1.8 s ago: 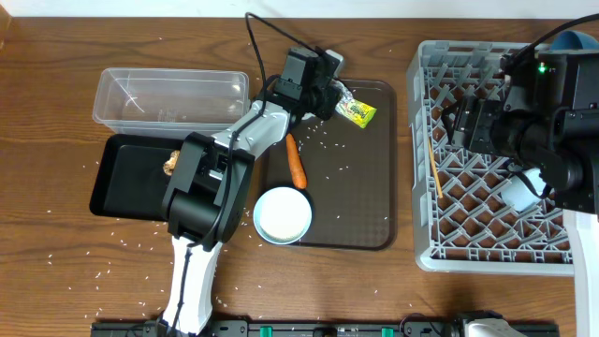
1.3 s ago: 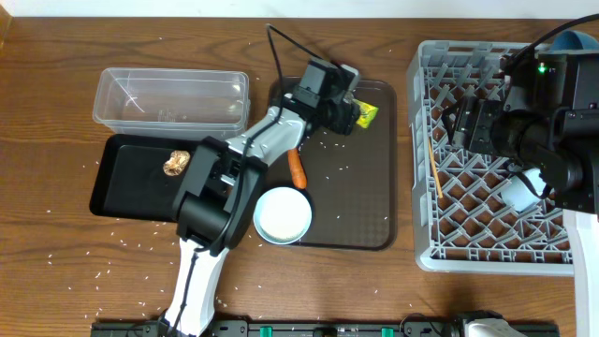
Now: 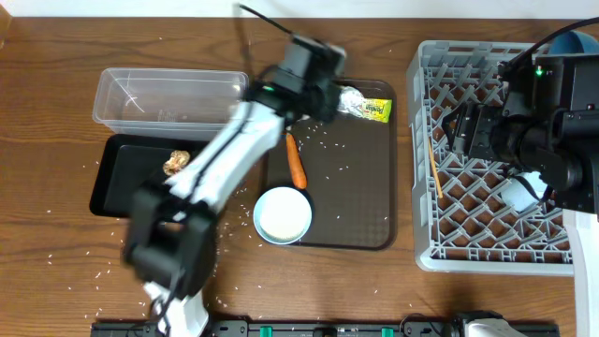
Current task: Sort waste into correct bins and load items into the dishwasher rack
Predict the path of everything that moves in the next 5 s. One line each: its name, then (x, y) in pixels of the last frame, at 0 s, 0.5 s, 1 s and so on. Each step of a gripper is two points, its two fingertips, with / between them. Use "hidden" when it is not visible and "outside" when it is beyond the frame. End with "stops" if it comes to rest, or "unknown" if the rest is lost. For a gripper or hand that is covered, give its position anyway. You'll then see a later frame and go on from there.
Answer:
robot's left gripper: (327, 89)/(328, 90) (320, 85)/(345, 98) (332, 81)/(354, 97) (344, 94)/(351, 101) (351, 120)/(351, 121) (345, 82)/(356, 85) (357, 75)/(369, 75) (363, 109)/(368, 109) (331, 124)/(331, 124) (327, 101)/(350, 104) (338, 88)/(362, 98)

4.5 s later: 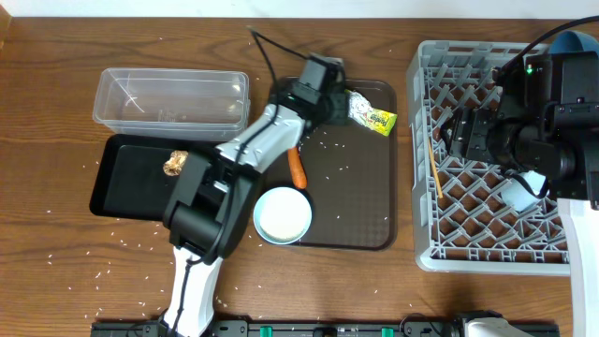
yellow-green foil wrapper: (369, 113) (369, 113) (372, 116) (375, 120) (375, 119) (374, 119) (374, 119) (374, 119) (370, 120) (365, 122) (360, 124)
robot's left gripper: (327, 101)/(350, 104) (338, 88)/(362, 98) (348, 100)/(364, 114) (352, 98)/(363, 114) (354, 85)/(363, 102) (345, 115)/(357, 123) (344, 116)/(358, 120) (377, 82)/(394, 89) (379, 109)/(392, 115) (351, 117)/(363, 123) (328, 129)/(338, 133)

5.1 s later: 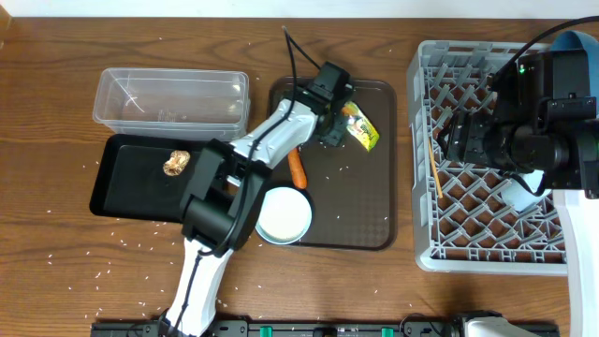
yellow-green foil wrapper: (358, 124) (365, 123) (370, 122) (362, 118) (306, 103) (200, 79) (206, 108) stops
crumpled white napkin: hidden hidden (299, 108) (299, 108) hidden (299, 108) (299, 108) (299, 108) hidden hidden (270, 82)
robot's left gripper: (323, 126)/(334, 131) (342, 92)/(369, 96) (352, 119)/(371, 123) (358, 123)/(359, 123) (305, 94)/(306, 94) (187, 75)/(188, 74) (203, 91)/(214, 85) (287, 103)/(306, 110) (297, 102)/(314, 111) (304, 112)/(305, 112) (255, 77)/(256, 78)

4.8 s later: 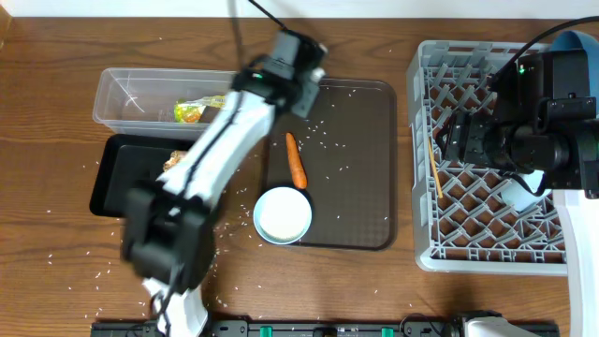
crumpled white napkin: (301, 82) (223, 82) (221, 115) hidden hidden (221, 117) (221, 117) hidden hidden (221, 117) (221, 117)
orange carrot: (296, 161) (296, 161) (296, 161) (296, 161) (296, 161) (296, 161) (295, 160) (263, 145) (220, 168) (176, 192) (170, 199)
robot's left gripper: (291, 84)/(292, 84) (215, 85)/(224, 87) (206, 81)/(235, 86) (236, 152)/(271, 160) (261, 147)/(292, 150) (284, 163)/(310, 161) (290, 167)/(302, 166) (251, 148)/(262, 145) (177, 181)/(185, 172) (164, 201)/(179, 176) (223, 189)/(252, 181)
robot's right gripper: (438, 138)/(483, 146) (438, 137)/(483, 146) (436, 125)/(484, 134) (434, 110)/(488, 120) (434, 106)/(488, 116) (434, 112)/(487, 125) (434, 113)/(487, 126) (434, 113)/(487, 126) (434, 113)/(487, 126) (434, 116)/(487, 129) (435, 107)/(489, 120)

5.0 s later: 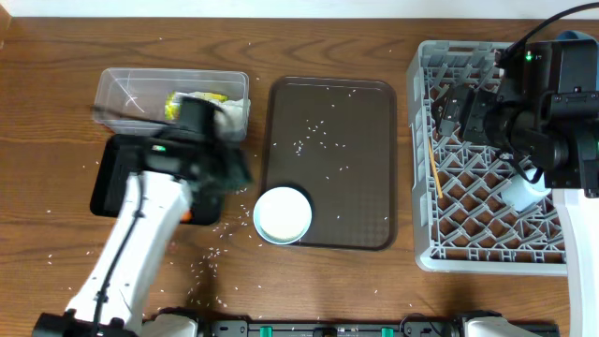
light blue bowl: (283, 215) (283, 215) (283, 215) (295, 197) (299, 193) (296, 189) (276, 174) (235, 170) (193, 166) (175, 163) (172, 161)
white rice: (283, 216) (283, 216) (283, 216) hidden hidden hidden hidden hidden (192, 179) (192, 186) (192, 193)
robot's left gripper: (223, 189)/(252, 181) (291, 209)/(318, 219) (305, 216)/(313, 220) (320, 203)/(321, 203) (319, 203)/(322, 204) (318, 204)/(319, 205) (298, 178)/(299, 178) (219, 138)/(220, 137) (189, 139)/(189, 138) (183, 156)/(183, 156) (180, 154)/(180, 154)

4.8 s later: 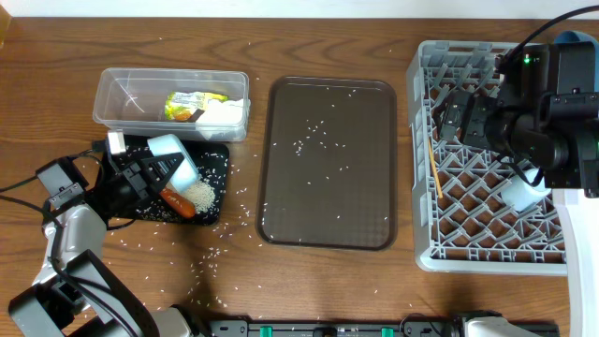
light blue bowl: (173, 162) (170, 159) (169, 155) (163, 158) (160, 155) (161, 153) (185, 125) (244, 141) (285, 145) (313, 101) (389, 99)
robot's left gripper: (181, 156)/(181, 156) (175, 150)/(176, 150) (179, 150)/(179, 150) (174, 151)/(174, 151) (169, 148)/(169, 148) (168, 147)/(169, 147) (187, 129)/(188, 129) (288, 141)/(289, 142) (297, 180)/(298, 181) (336, 108)/(337, 108) (415, 75)/(415, 76)
robot's right gripper: (436, 114)/(490, 127) (436, 114)/(490, 127) (436, 114)/(490, 127) (436, 114)/(490, 127) (436, 117)/(490, 130) (436, 118)/(490, 131) (433, 114)/(486, 126) (429, 102)/(482, 114) (429, 103)/(481, 115) (477, 92)/(531, 114) (549, 114)/(597, 156)

